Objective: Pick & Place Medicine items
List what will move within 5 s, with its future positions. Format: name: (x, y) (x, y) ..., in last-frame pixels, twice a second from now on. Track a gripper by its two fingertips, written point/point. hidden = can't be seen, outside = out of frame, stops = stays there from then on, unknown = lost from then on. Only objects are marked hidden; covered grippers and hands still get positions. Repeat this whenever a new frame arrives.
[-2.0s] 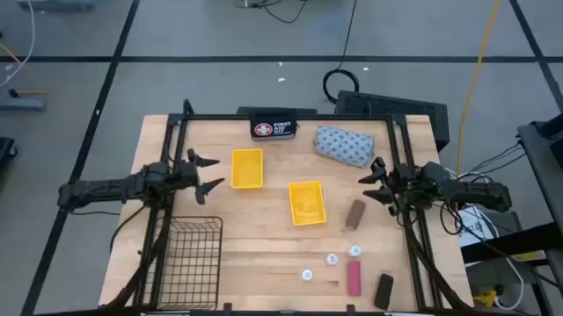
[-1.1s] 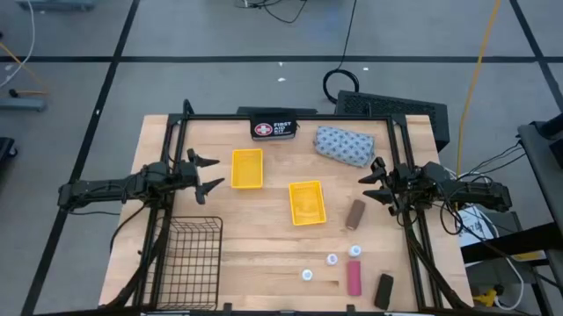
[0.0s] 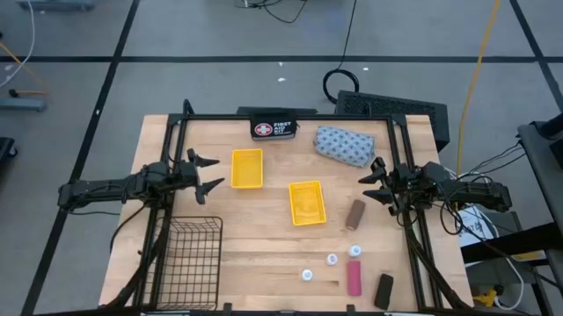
robot's right gripper: (361, 194)/(358, 185) (361, 194)/(358, 185) (361, 194)/(358, 185) (361, 194)/(358, 185) (361, 194)/(358, 185) (361, 194)/(358, 185) (361, 194)/(358, 185) (362, 183)/(359, 176) (379, 188)/(370, 178) (348, 223)/(340, 204) (359, 220)/(355, 203)

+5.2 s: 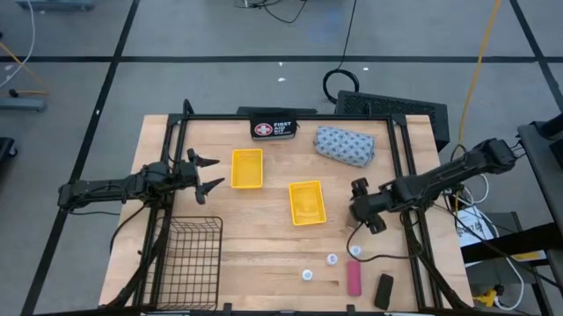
brown bandage roll: (355, 214) hidden hidden hidden hidden (345, 199) (327, 180) (315, 176) (308, 176) (303, 176) (301, 177)
robot's left gripper: (220, 162)/(224, 179) (220, 162)/(224, 179) (220, 162)/(224, 179) (220, 162)/(224, 179) (220, 162)/(224, 179) (220, 162)/(224, 179) (213, 148)/(221, 164) (215, 152)/(216, 164) (227, 158)/(227, 171) (270, 169)/(270, 189) (307, 170)/(309, 191)
robot's right gripper: (358, 217)/(351, 201) (357, 221)/(351, 205) (360, 214)/(358, 198) (360, 212)/(360, 201) (359, 209)/(360, 203) (346, 204)/(347, 198) (321, 184)/(323, 177) (310, 179)/(311, 172) (302, 182)/(303, 175) (296, 182)/(297, 175) (295, 182)/(296, 175)

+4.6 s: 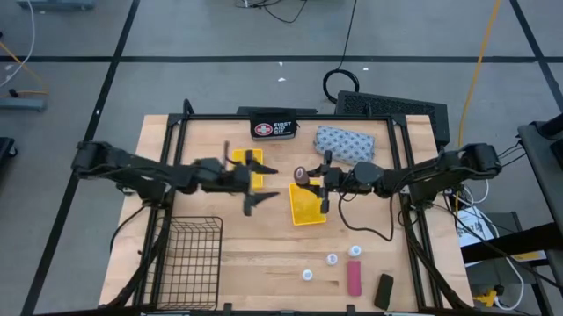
brown bandage roll: (302, 176) (301, 177) (298, 177) (277, 167) (247, 158) (251, 167) (255, 172) stops
robot's left gripper: (280, 172)/(280, 193) (310, 168)/(312, 189) (310, 175)/(311, 182) (280, 152)/(282, 157) (243, 153)/(247, 155) (247, 162)/(252, 163) (259, 166)/(263, 167) (260, 166)/(264, 167) (256, 164)/(267, 169) (262, 157)/(272, 164) (262, 149)/(270, 160)
robot's right gripper: (296, 182)/(296, 175) (295, 182)/(296, 176) (295, 184)/(296, 177) (301, 182)/(302, 174) (307, 179)/(308, 171) stops

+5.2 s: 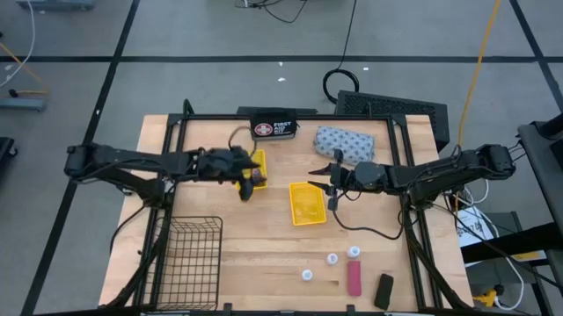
black bandage roll: (384, 291) (384, 291) (384, 291) (384, 291) (384, 291) (384, 291) (384, 291) hidden hidden hidden (380, 238)
robot's left gripper: (261, 167)/(266, 180) (260, 181)/(266, 194) (257, 167)/(264, 180) (257, 167)/(264, 179) (249, 158)/(256, 172) (243, 162)/(248, 176) (243, 162)/(248, 175) (243, 162)/(248, 175) (243, 161)/(248, 175) stops
robot's right gripper: (308, 180)/(309, 173) (308, 180)/(309, 173) (308, 180)/(309, 173) (308, 180)/(309, 173) (316, 187)/(316, 180) (368, 254)/(360, 247) (356, 295)/(348, 274) (373, 302)/(379, 293) (383, 307)/(391, 303) (377, 279)/(383, 275) (377, 223)/(380, 220)

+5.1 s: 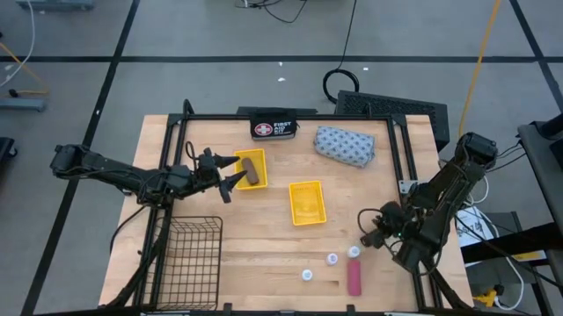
black bandage roll: (380, 238) hidden hidden hidden hidden hidden (340, 183) (309, 182) (303, 186) (302, 189) (292, 180)
robot's left gripper: (241, 158)/(247, 171) (241, 158)/(247, 171) (241, 160)/(248, 173) (241, 161)/(247, 174) (241, 161)/(247, 174) (241, 161)/(248, 174) (241, 159)/(247, 171) (257, 164)/(261, 180) (297, 180)/(299, 198) (309, 179)/(311, 194) (304, 175)/(305, 181)
robot's right gripper: (374, 218)/(377, 215) (355, 210)/(356, 205) (362, 228)/(359, 210) (382, 238)/(377, 222) (382, 233)/(381, 220) (373, 218)/(375, 213) (341, 182)/(345, 177) (304, 189)/(305, 182) (300, 190)/(301, 183) stops

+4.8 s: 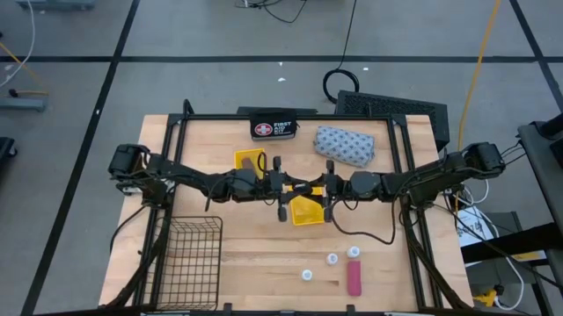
black bandage roll: (302, 189) (278, 167) (284, 173) (291, 176) (294, 176) (295, 177) (299, 182) (305, 189) stops
robot's left gripper: (309, 182)/(310, 188) (284, 158)/(287, 163) (288, 164)/(290, 170) (292, 166)/(292, 173) (295, 167)/(295, 174) (296, 169)/(296, 175) (286, 169)/(287, 175) (276, 163)/(280, 180) (301, 177)/(301, 195) (306, 181)/(307, 198) (305, 186)/(305, 193)
robot's right gripper: (300, 194)/(301, 186) (302, 196)/(302, 188) (299, 185)/(300, 176) (302, 187)/(302, 171) (297, 185)/(297, 171) (296, 179)/(296, 176) (304, 185)/(304, 182) (317, 192)/(317, 189) (314, 194)/(314, 191) stops

